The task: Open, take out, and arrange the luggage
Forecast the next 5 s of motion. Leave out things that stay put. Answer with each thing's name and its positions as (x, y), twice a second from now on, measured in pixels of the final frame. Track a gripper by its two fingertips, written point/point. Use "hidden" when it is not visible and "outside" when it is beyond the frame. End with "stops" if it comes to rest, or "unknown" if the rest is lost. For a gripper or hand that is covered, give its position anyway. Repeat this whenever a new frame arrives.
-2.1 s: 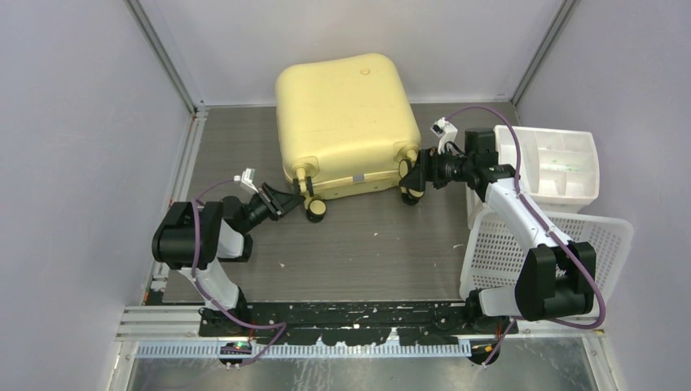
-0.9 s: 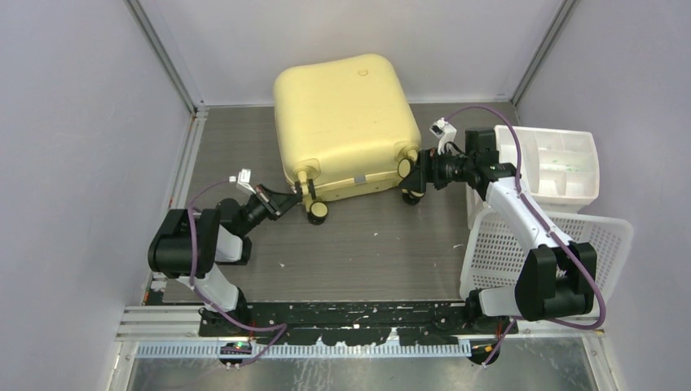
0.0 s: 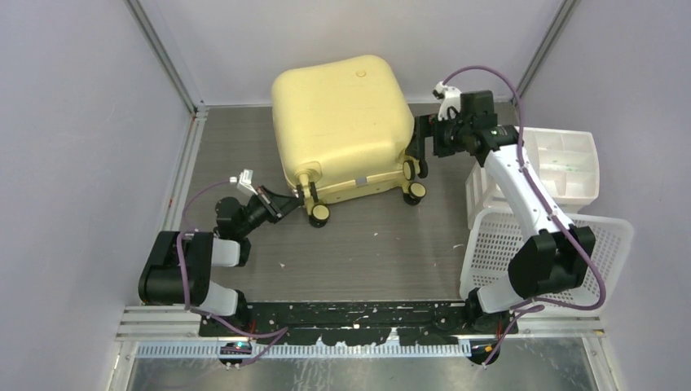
yellow wheeled suitcase: (344, 130) (341, 134) (337, 138) (332, 142) (332, 142) (334, 140) (337, 134) (336, 132) (333, 135) (330, 138) (324, 143)
robot's left gripper: (301, 199)/(302, 199) (302, 208)/(302, 208) (302, 212)/(303, 212) (302, 226)/(302, 226) (309, 226)/(310, 225) (315, 221)/(316, 221) (309, 201)/(309, 200) (302, 213)/(302, 213) (302, 214)/(303, 214) (304, 222)/(305, 222) (311, 232)/(312, 233)
robot's right gripper: (406, 153)/(433, 147) (404, 175)/(417, 172) (400, 173)/(414, 173) (398, 174)/(412, 173) (399, 172)/(414, 171) (400, 167)/(414, 166) (398, 162)/(411, 166) (393, 164)/(405, 167) stops

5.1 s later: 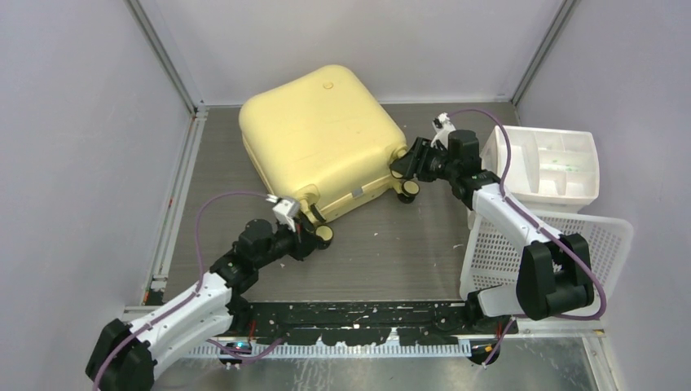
robot's left gripper: (322, 239)/(323, 239) (323, 239)/(331, 244) (283, 221)/(310, 226) (280, 227)/(311, 225) (290, 218)/(314, 210) (295, 205)/(307, 201) (291, 209)/(311, 203) (291, 223)/(313, 214) (300, 220)/(316, 214) (301, 219)/(318, 213) (318, 206)/(334, 197)
robot's right gripper: (391, 168)/(403, 170) (387, 171)/(399, 173) (391, 173)/(410, 166) (395, 194)/(410, 175) (390, 215)/(399, 196) (375, 230)/(381, 209) (372, 227)/(378, 206) (372, 227)/(378, 207) (372, 229)/(378, 208) (374, 242)/(375, 216) (359, 219)/(369, 201)

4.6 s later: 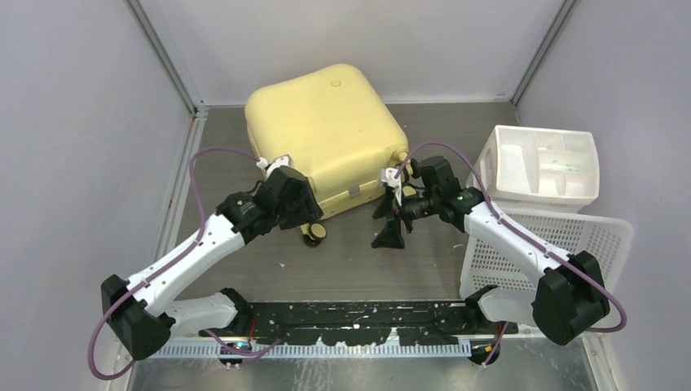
yellow wheeled suitcase: (326, 142) (334, 137) (344, 131) stops
robot's left gripper: (303, 217)/(320, 211) (323, 205)/(338, 195) (348, 187)/(362, 175) (353, 183)/(367, 170) (356, 177)/(368, 164) (359, 176)/(371, 162) (359, 174)/(371, 161) (356, 176)/(368, 162) (353, 176)/(365, 162) (351, 175)/(363, 161) (357, 174)/(369, 160)
robot's right gripper: (372, 244)/(372, 217) (357, 213)/(368, 197) (351, 205)/(363, 195) (348, 206)/(361, 197) (343, 198)/(355, 192) (338, 191)/(348, 188) (343, 188)/(344, 188) (344, 185)/(344, 185) (342, 185)/(349, 183) (335, 189)/(345, 186) (334, 194)/(340, 193)

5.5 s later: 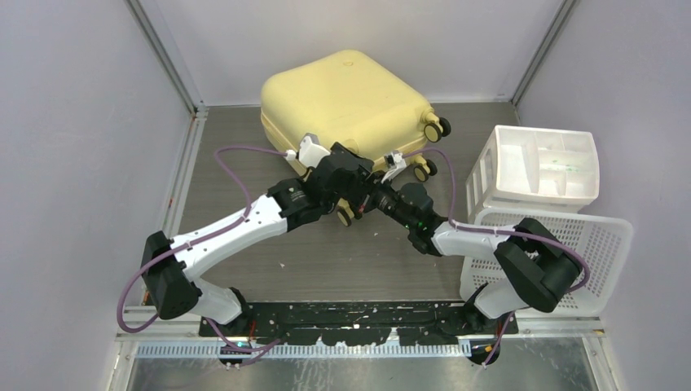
yellow wheeled suitcase: (348, 127) (344, 129) (332, 138) (327, 146) (327, 148) (327, 148) (328, 147) (330, 145) (332, 143) stops
robot's left gripper: (357, 174)/(369, 160) (350, 179)/(362, 166) (317, 208)/(326, 196) (301, 228)/(321, 230) (302, 251)/(320, 260) (281, 195)/(312, 202) (267, 204)/(289, 197) (281, 195)/(295, 189) (285, 234)/(296, 230) (285, 230)/(302, 227) (281, 211)/(307, 203)
robot's right gripper: (341, 187)/(341, 187) (343, 194)/(347, 192) (361, 223)/(364, 212) (384, 216)/(387, 203) (391, 208)/(395, 194) (406, 172)/(417, 165) (393, 179)/(404, 174) (395, 163)/(406, 159) (410, 174)/(427, 164) (408, 187)/(421, 174) (407, 205)/(417, 191)

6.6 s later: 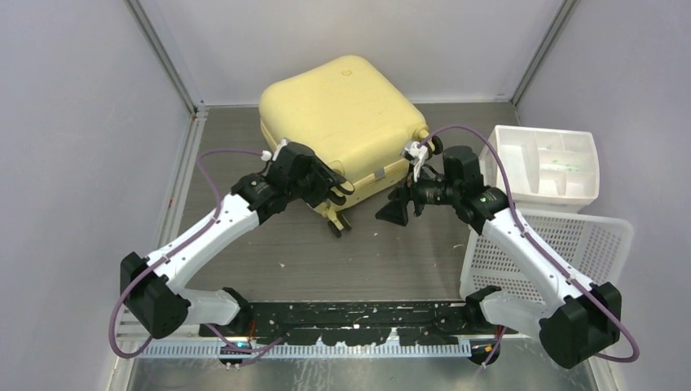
yellow wheeled suitcase: (341, 133) (350, 129) (356, 126) (356, 126) (356, 125) (358, 125) (361, 124) (358, 125) (349, 129) (349, 128) (355, 125)
robot's left gripper: (332, 191)/(343, 178) (359, 170)/(369, 156) (363, 168)/(372, 155) (362, 166)/(372, 153) (364, 165)/(373, 152) (371, 162)/(380, 148) (373, 160)/(381, 146) (375, 156)/(383, 143) (343, 174)/(352, 161) (339, 171)/(348, 159) (360, 163)/(369, 151)
robot's right gripper: (377, 215)/(387, 198) (364, 201)/(379, 190) (354, 203)/(371, 191) (353, 189)/(364, 184) (350, 190)/(361, 187) (356, 188)/(363, 186) (357, 189)/(357, 189) (362, 187)/(362, 187) (376, 169)/(377, 169) (352, 189)/(356, 187) (347, 187)/(356, 183)

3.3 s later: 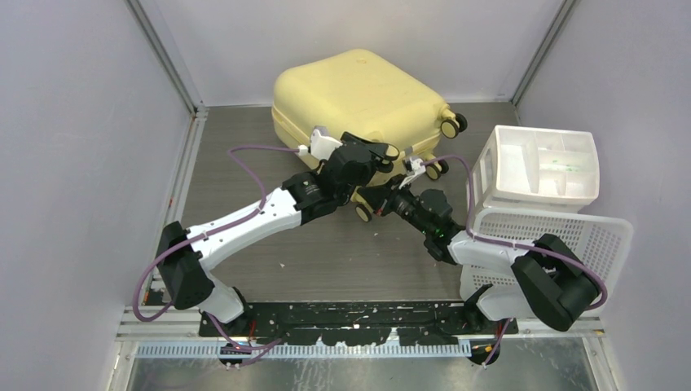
yellow wheeled suitcase: (362, 124) (352, 127) (348, 129) (353, 126) (357, 124) stops
robot's left gripper: (374, 157)/(383, 143) (357, 167)/(366, 154) (338, 172)/(347, 159) (356, 164)/(366, 151) (364, 162)/(374, 149) (366, 160)/(376, 147) (370, 159)/(380, 146) (371, 159)/(381, 146) (371, 159)/(381, 146) (375, 157)/(385, 144) (378, 154)/(388, 141)
robot's right gripper: (361, 187)/(361, 187) (369, 184)/(369, 184) (361, 180)/(364, 179) (346, 189)/(354, 186) (351, 185)/(356, 183) (349, 185)/(354, 184) (351, 183)/(356, 182) (354, 182)/(359, 182) stops

